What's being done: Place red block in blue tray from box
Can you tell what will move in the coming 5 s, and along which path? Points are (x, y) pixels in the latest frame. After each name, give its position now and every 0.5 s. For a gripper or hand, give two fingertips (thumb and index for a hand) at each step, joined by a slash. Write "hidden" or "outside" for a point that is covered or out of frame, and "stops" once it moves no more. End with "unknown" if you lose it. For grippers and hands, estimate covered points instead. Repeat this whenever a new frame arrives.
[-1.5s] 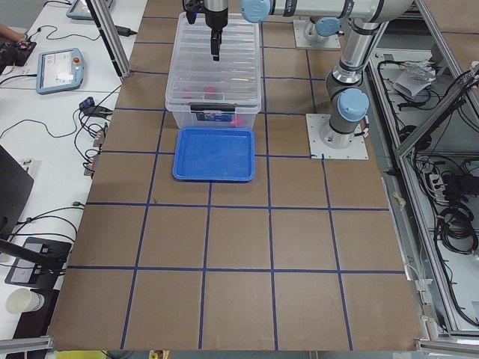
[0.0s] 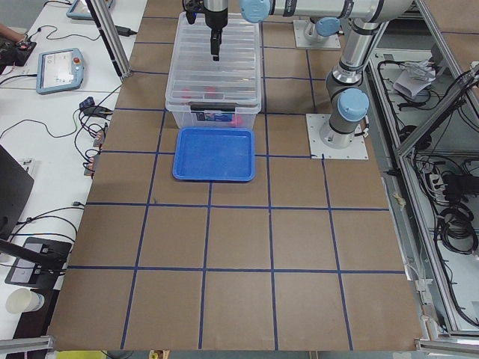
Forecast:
clear plastic box lid: (215, 58) (216, 48) (217, 38) (217, 32) (217, 29) (218, 25) stops
black robot gripper: (216, 61)/(216, 56) (216, 61)/(216, 56) (216, 61)/(216, 56) (217, 68)/(217, 64) (218, 80)/(218, 75) (219, 91)/(219, 86) (218, 98)/(218, 93) (216, 105)/(217, 99) (216, 111)/(216, 105) (216, 115)/(216, 110) (212, 111)/(212, 106)

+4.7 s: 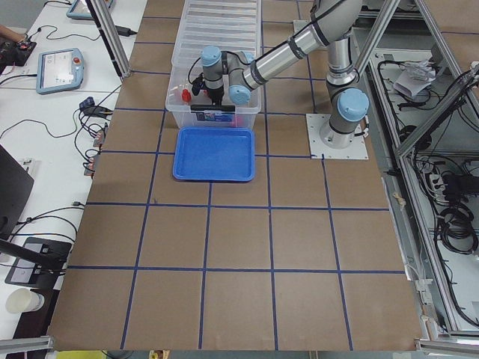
clear plastic box lid: (218, 25) (218, 25) (218, 25) (218, 25) (218, 25) (218, 25) (218, 25) (218, 26) (218, 29) (217, 38) (216, 46)
red block: hidden hidden hidden (199, 103) (202, 132) (205, 160) stops
black robot gripper: (216, 117)/(216, 112) (210, 108)/(210, 104) (204, 100)/(204, 95) (201, 106)/(201, 101) (203, 135)/(203, 130) (204, 161)/(205, 155) (200, 132)/(201, 126) (203, 101)/(204, 94) (220, 62)/(220, 57) (222, 57)/(222, 52) (222, 58)/(222, 52)

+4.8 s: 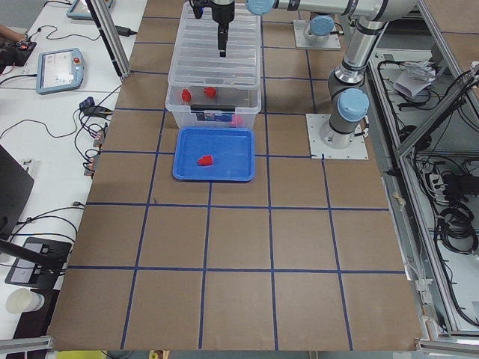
clear plastic box lid: (216, 43) (216, 49) (215, 56) stops
person's hand: (25, 40)/(28, 41) (25, 40)/(28, 41) (25, 40)/(28, 41) (25, 40)/(28, 41) (25, 40)/(28, 41) (25, 39)/(29, 41) (26, 36)/(30, 36) (27, 32)/(31, 31) (27, 29)/(31, 26) stops

